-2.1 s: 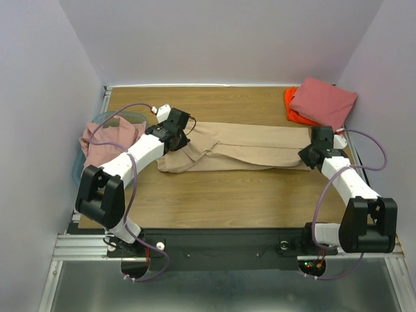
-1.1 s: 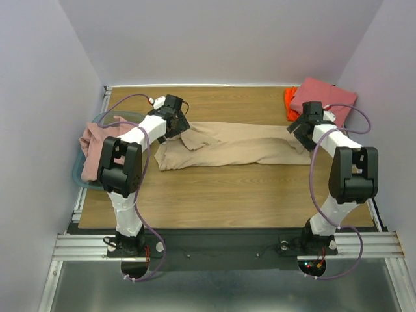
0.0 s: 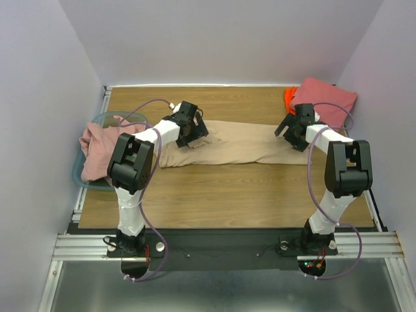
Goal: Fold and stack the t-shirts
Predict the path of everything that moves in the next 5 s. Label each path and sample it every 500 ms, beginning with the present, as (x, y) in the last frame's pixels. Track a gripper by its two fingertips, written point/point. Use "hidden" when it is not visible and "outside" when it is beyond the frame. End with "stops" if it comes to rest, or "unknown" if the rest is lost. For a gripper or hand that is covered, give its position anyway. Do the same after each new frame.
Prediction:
beige t-shirt: (233, 143) (233, 143) (233, 143) (230, 145) (221, 154) (225, 162) stops
robot's left gripper: (188, 143)/(206, 135) (199, 110)/(216, 101) (188, 123)/(206, 115) (187, 136)/(205, 128) (218, 107)/(233, 100) (236, 107)/(246, 98) (243, 105)/(261, 102) (206, 202)/(226, 202) (213, 214)/(233, 215) (210, 219)/(223, 220) (213, 221)/(213, 221)
robot's right gripper: (279, 135)/(295, 146) (292, 124)/(309, 135) (281, 128)/(299, 138) (271, 153)/(288, 163) (216, 208)/(235, 208) (208, 236)/(222, 224) (234, 203)/(255, 205) (249, 214)/(264, 216) (252, 220)/(259, 222) (250, 220)/(253, 221) (249, 221)/(250, 221)

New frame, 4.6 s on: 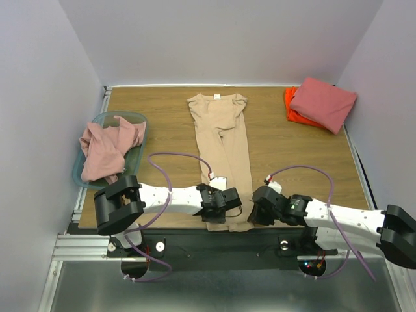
beige t-shirt: (225, 163) (224, 165) (222, 168) (220, 172) (219, 164) (218, 152) (218, 146) stops
robot's left gripper: (212, 219)/(220, 220) (212, 220)/(212, 220) (200, 227)/(200, 227) (199, 231)/(199, 231) (203, 216)/(203, 216) (200, 179)/(200, 179) (193, 154)/(193, 154) (187, 148)/(202, 143) (180, 164)/(198, 156) (173, 190)/(189, 181) (168, 193)/(185, 183)
robot's right gripper: (249, 219)/(252, 220) (249, 222)/(250, 222) (249, 224)/(249, 224) (249, 233)/(250, 233) (242, 217)/(242, 217) (242, 171)/(242, 171) (241, 150)/(241, 151) (236, 143)/(245, 147) (222, 157)/(241, 160) (201, 165)/(219, 165) (200, 138)/(220, 138)

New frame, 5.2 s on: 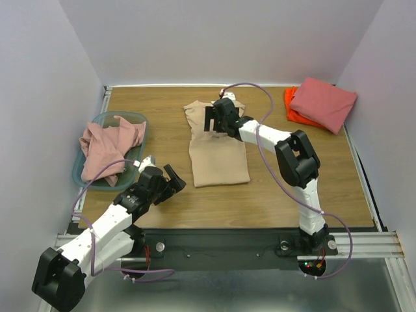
beige t-shirt: (218, 144) (218, 144) (218, 144) (219, 146) (221, 148) (221, 149) (222, 156) (224, 157) (229, 149) (231, 144) (231, 140)
robot's left gripper: (168, 193)/(185, 183) (178, 190)/(194, 181) (189, 184)/(199, 179) (192, 183)/(198, 180) (198, 190)/(203, 188) (199, 196)/(204, 193) (201, 197)/(201, 197) (208, 193)/(208, 193) (206, 154)/(206, 154) (203, 138)/(203, 138) (198, 131)/(198, 131)
robot's right gripper: (207, 125)/(226, 125) (234, 143)/(254, 147) (241, 173)/(252, 178) (245, 180)/(246, 180) (250, 184)/(250, 184) (251, 185)/(251, 185) (252, 188)/(252, 188) (258, 177)/(258, 177) (264, 139)/(264, 139) (259, 120)/(259, 120) (249, 113)/(249, 113)

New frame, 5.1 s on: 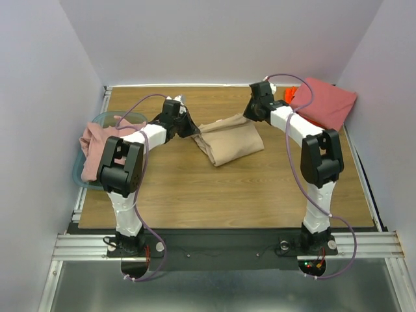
beige t-shirt: (230, 139) (227, 139) (227, 138) (228, 138) (227, 138) (226, 138) (230, 134) (243, 124) (280, 100) (299, 89) (309, 86)
robot's left gripper: (198, 131)/(198, 131) (190, 126)/(204, 121) (206, 136)/(220, 132) (206, 147)/(219, 143) (197, 140)/(212, 137) (179, 178)/(194, 172) (173, 178)/(188, 171) (168, 180)/(184, 173) stops
robot's right gripper: (248, 114)/(248, 114) (245, 104)/(261, 110) (222, 116)/(238, 122) (218, 109)/(232, 115) (231, 110)/(249, 108) (235, 129)/(250, 124) (236, 129)/(237, 129) (258, 115)/(259, 115) (288, 81)/(289, 81) (313, 73)/(314, 73) (324, 71)/(326, 72)

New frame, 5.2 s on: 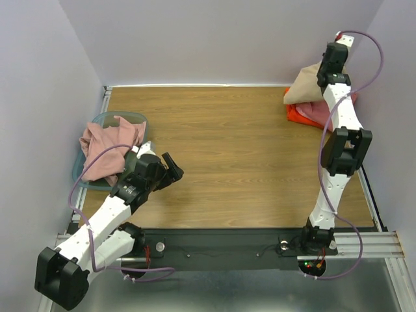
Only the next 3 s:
beige t-shirt: (312, 84) (319, 90) (320, 96) (321, 96) (323, 100) stops
robot's right gripper: (331, 71)/(332, 71) (344, 82)/(346, 83) (344, 92)/(346, 93) (345, 93)/(348, 94) (338, 90)/(356, 101) (329, 89)/(346, 102) (299, 147)/(314, 159)

